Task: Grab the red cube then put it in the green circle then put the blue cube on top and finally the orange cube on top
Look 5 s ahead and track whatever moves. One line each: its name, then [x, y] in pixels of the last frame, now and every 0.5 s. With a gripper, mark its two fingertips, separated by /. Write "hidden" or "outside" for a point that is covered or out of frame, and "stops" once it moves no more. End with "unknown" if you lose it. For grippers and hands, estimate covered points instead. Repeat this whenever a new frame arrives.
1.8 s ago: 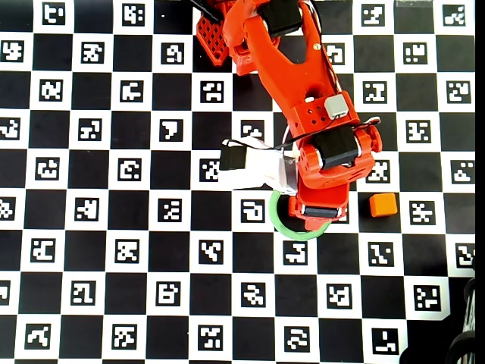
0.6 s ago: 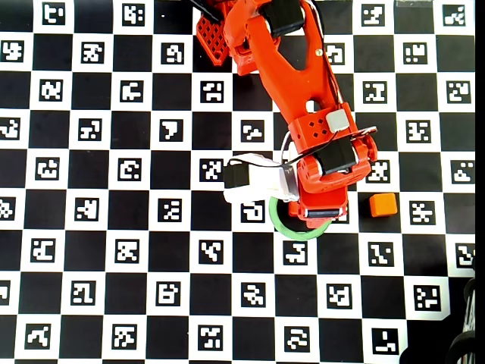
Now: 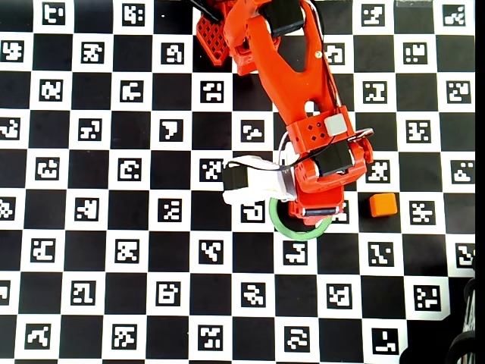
red robot gripper: [308, 215]/[307, 195] [296, 212]/[295, 192] [298, 214]/[297, 194] [300, 217]/[300, 196] [303, 218]/[303, 198] [307, 217]/[308, 197] [307, 218]/[307, 197] [305, 217]/[306, 196] [304, 216]/[305, 195] [304, 218]/[305, 195] [304, 222]/[305, 195]

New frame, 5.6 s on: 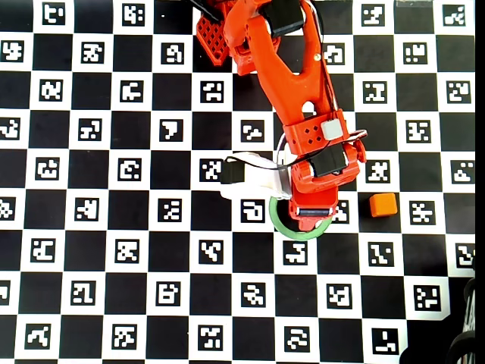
red robot gripper: [305, 227]/[305, 195] [305, 242]/[305, 195] [306, 248]/[305, 192] [306, 242]/[307, 186] [306, 240]/[309, 183] [305, 237]/[311, 180] [342, 235]/[346, 179] [378, 232]/[381, 177] [400, 236]/[400, 180] [410, 243]/[405, 188] [402, 243]/[396, 189]

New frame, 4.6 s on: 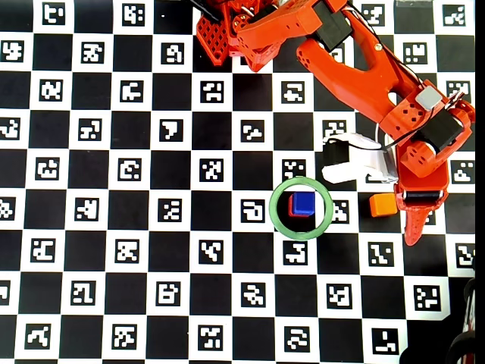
red robot gripper: [410, 244]/[405, 189] [402, 243]/[395, 189] [398, 244]/[391, 191] [393, 245]/[387, 192] [387, 246]/[383, 194] [387, 247]/[382, 196] [391, 247]/[382, 196] [393, 243]/[383, 195] [388, 226]/[383, 195] [384, 215]/[382, 195] [382, 214]/[380, 194]

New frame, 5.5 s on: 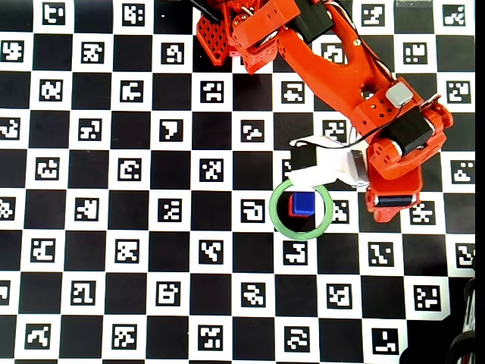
red robot gripper: [380, 214]/[378, 193] [341, 218]/[341, 196] [301, 221]/[303, 199] [298, 218]/[300, 196] [299, 214]/[301, 191] [303, 211]/[305, 188] [308, 209]/[309, 186] [311, 207]/[312, 184] [311, 210]/[311, 187] [306, 212]/[307, 189] [304, 213]/[305, 190]

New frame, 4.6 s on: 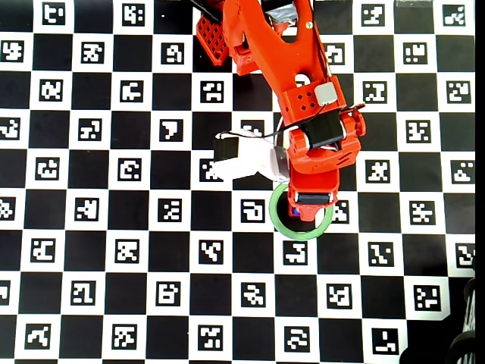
red robot gripper: [305, 212]/[306, 190] [304, 213]/[304, 190] [303, 213]/[304, 190] [304, 213]/[304, 190] [303, 216]/[304, 190] [302, 230]/[304, 190] [302, 231]/[304, 187] [299, 217]/[300, 174] [279, 190]/[279, 155] [254, 168]/[251, 155] [246, 170]/[241, 166]

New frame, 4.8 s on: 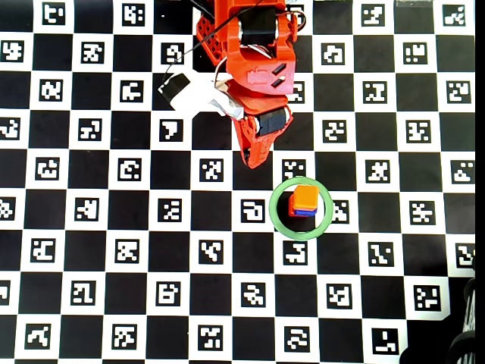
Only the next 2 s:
red robot gripper: [252, 168]/[246, 162] [239, 173]/[233, 171] [239, 158]/[233, 158] [241, 137]/[235, 137] [242, 137]/[236, 137]

